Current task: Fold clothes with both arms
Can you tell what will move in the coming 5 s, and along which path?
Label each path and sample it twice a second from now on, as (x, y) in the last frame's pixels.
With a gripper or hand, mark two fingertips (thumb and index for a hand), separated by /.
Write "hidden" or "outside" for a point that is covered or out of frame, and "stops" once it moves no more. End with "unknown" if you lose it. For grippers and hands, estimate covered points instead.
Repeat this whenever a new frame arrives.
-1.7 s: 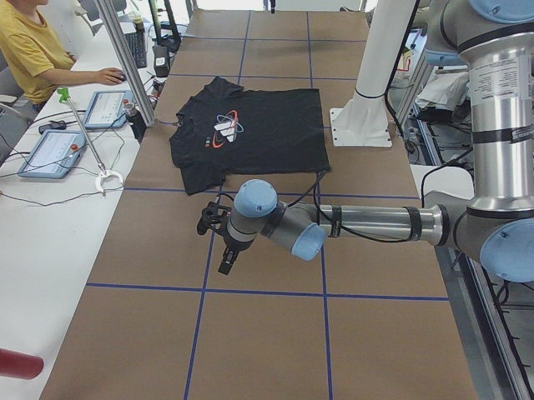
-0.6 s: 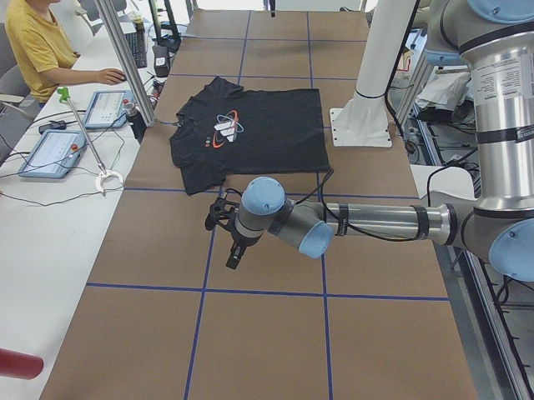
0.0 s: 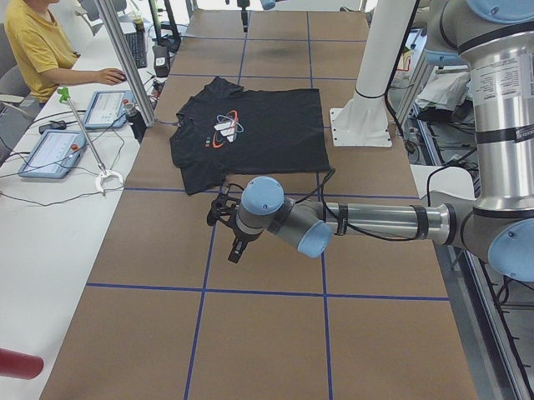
hand on the left: outside outside outside outside outside outside outside outside outside (75, 47)/(79, 45) (69, 9)/(75, 7)
robot's right gripper: (247, 31)/(247, 27) (219, 51)/(222, 46) (212, 70)/(217, 65) (214, 77)/(217, 72) (215, 78)/(217, 74) (216, 79)/(217, 76) (215, 76)/(216, 76) (218, 81)/(218, 81) (215, 91)/(215, 91) (214, 97)/(214, 97) (212, 101)/(212, 100)

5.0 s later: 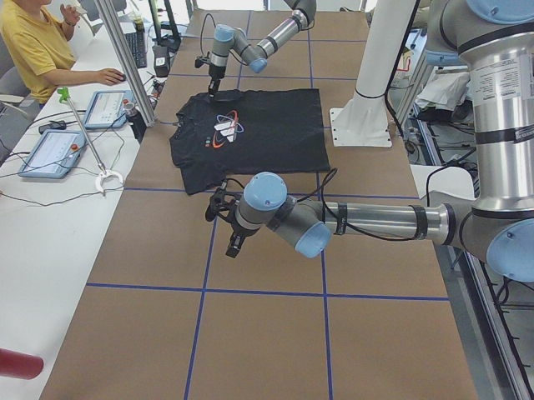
hand on the left: (69, 9)/(76, 7) (59, 5)/(59, 3) (52, 2)/(47, 1) (55, 4)/(51, 3) (70, 18)/(70, 17) (85, 32)/(90, 30) (91, 38)/(98, 36) stops
robot's left gripper: (231, 249)/(242, 223) (225, 237)/(236, 211) (211, 187)/(222, 166) (189, 178)/(198, 160) (175, 195)/(185, 179) (181, 196)/(190, 182) (185, 195)/(191, 185) (186, 195)/(192, 186) (187, 196)/(191, 189) (190, 189)/(190, 189) (207, 182)/(207, 182)
robot's right gripper: (212, 101)/(212, 100) (211, 103)/(214, 98) (217, 87)/(223, 82) (229, 70)/(234, 67) (232, 67)/(237, 64) stops

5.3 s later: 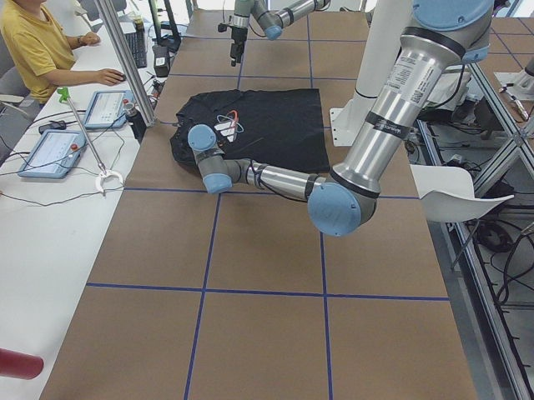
hand on the right: (116, 72)/(125, 75) (116, 72)/(125, 75) (116, 72)/(125, 75) (116, 72)/(125, 75) (111, 68)/(120, 70) (96, 52)/(104, 53) (81, 37)/(87, 36) (71, 64)/(76, 67) stops
robot's left gripper: (212, 167)/(212, 167) (211, 140)/(211, 140) (200, 130)/(200, 130) (196, 130)/(197, 128) (203, 129)/(208, 113) (217, 135)/(221, 115) (218, 134)/(222, 114) (214, 129)/(217, 109) stops
robot's right gripper: (234, 66)/(239, 63) (234, 67)/(239, 63) (234, 68)/(239, 65) (234, 69)/(239, 65) (233, 67)/(240, 64) (265, 70)/(273, 67) (294, 78)/(302, 73) (311, 86)/(315, 79) (314, 88)/(317, 81) (315, 92)/(318, 85) (316, 93)/(318, 86)

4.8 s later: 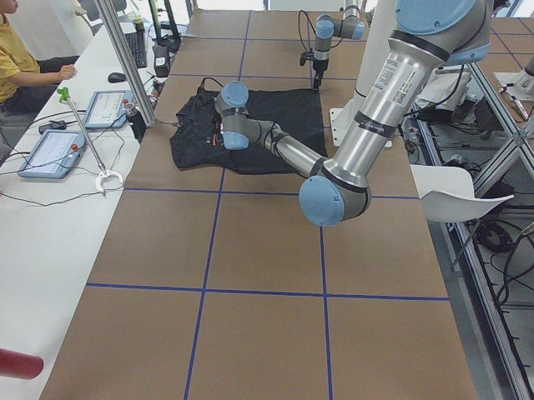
hand on the right: (70, 66)/(75, 70) (71, 66)/(76, 70) (71, 66)/(76, 70) (71, 66)/(76, 70) (71, 66)/(76, 70) (66, 67)/(71, 71) (38, 70)/(41, 74) (10, 74)/(12, 77) outside outside outside
robot's left gripper: (212, 127)/(217, 106) (212, 130)/(217, 109) (212, 131)/(216, 110) (213, 133)/(217, 112) (239, 149)/(239, 128) (283, 161)/(277, 142) (316, 169)/(306, 152) (324, 169)/(313, 154) (331, 172)/(321, 160) (331, 171)/(325, 164) (331, 170)/(325, 163)

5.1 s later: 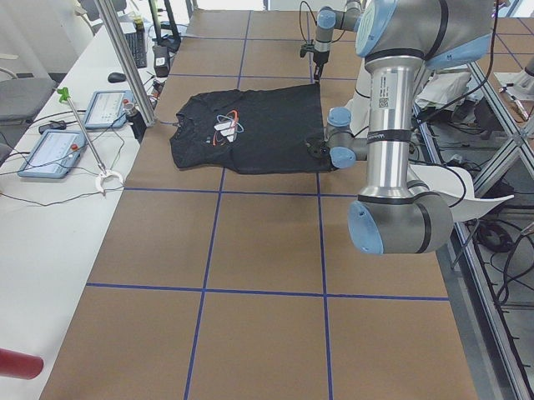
black printed T-shirt: (251, 131) (251, 131) (252, 130) (255, 129) (254, 128) (248, 130) (237, 131) (232, 131) (229, 131) (227, 131) (225, 132)
robot's left gripper: (331, 169)/(325, 163) (329, 167)/(327, 165) (329, 160)/(329, 160) (334, 152)/(334, 151) (329, 139)/(329, 139) (299, 130)/(299, 130) (257, 138)/(257, 137) (231, 144)/(231, 144) (216, 147)/(216, 147) (203, 149)/(203, 149) (194, 156)/(194, 156)
robot's right gripper: (317, 85)/(317, 85) (317, 85)/(317, 84) (318, 83)/(318, 83) (324, 75)/(324, 75) (325, 71)/(325, 71) (309, 69)/(309, 68) (278, 62)/(278, 62) (262, 58)/(262, 57) (247, 63)/(247, 63) (234, 72)/(234, 72) (226, 78)/(226, 78)

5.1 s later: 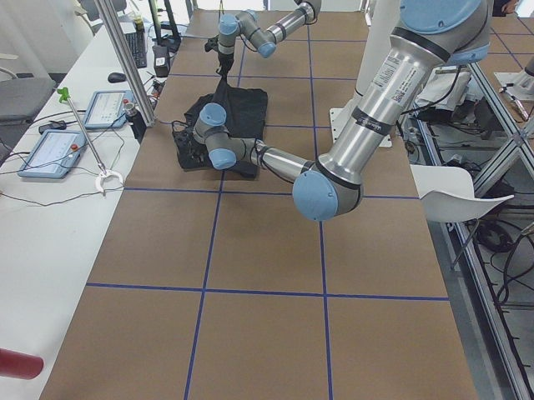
robot's left gripper: (192, 156)/(192, 156) (186, 157)/(186, 157) (180, 161)/(178, 155) (179, 162)/(172, 145) (178, 160)/(170, 142) stops
robot's right gripper: (225, 79)/(225, 79) (220, 82)/(220, 81) (214, 82)/(217, 79) (221, 82)/(231, 76) (242, 84)/(253, 81) (253, 88)/(265, 85) (258, 93)/(268, 90) (258, 94)/(266, 92) (256, 95)/(262, 93) (259, 92)/(259, 92) (261, 89)/(261, 89)

